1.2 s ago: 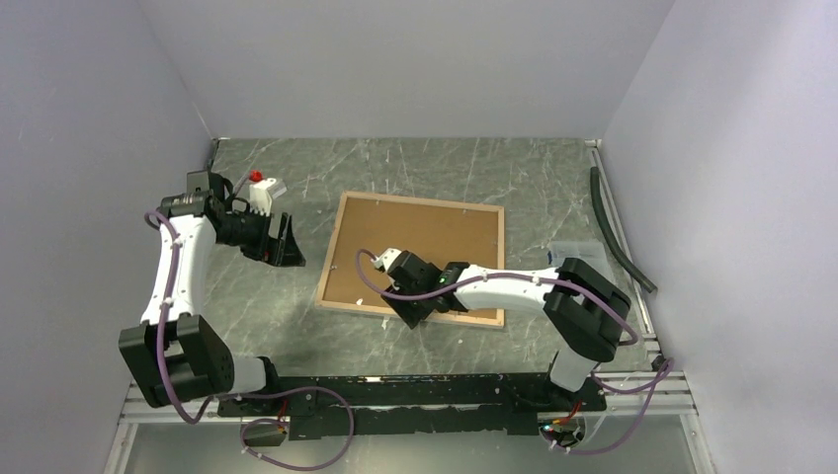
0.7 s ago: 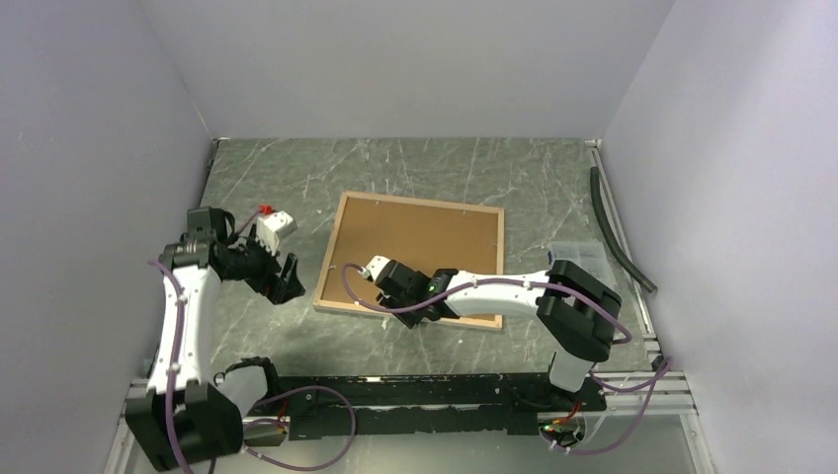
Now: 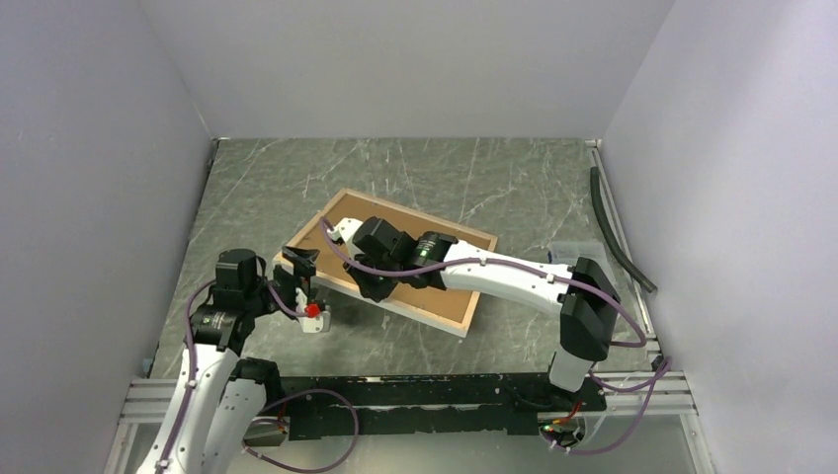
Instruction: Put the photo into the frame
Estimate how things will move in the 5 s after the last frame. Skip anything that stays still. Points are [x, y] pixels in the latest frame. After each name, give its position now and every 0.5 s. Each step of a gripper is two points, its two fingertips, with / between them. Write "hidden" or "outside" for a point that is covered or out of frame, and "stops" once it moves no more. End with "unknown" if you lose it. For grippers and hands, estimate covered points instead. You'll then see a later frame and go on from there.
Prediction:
wooden picture frame with photo: [395, 255] [396, 251] [396, 248] [394, 238] [392, 226] [393, 218] [412, 232] [418, 247] [419, 254] stops
robot's left gripper: [319, 252]/[318, 288] [331, 256]/[328, 268] [331, 246]/[330, 254] [328, 244]/[327, 252] [322, 218]/[326, 259] [298, 205]/[318, 248] [280, 212]/[307, 232] [283, 231]/[310, 243] [287, 240]/[314, 247] [281, 246]/[311, 249] [274, 238]/[306, 242]
robot's right gripper: [363, 294]/[368, 289] [362, 286]/[366, 281] [373, 281]/[392, 253] [391, 284]/[403, 258] [391, 260]/[397, 248] [409, 183]/[417, 180] [461, 214]/[467, 216] [462, 242]/[474, 249] [478, 237]/[508, 248] [550, 252]/[586, 265] [542, 236]/[577, 247]

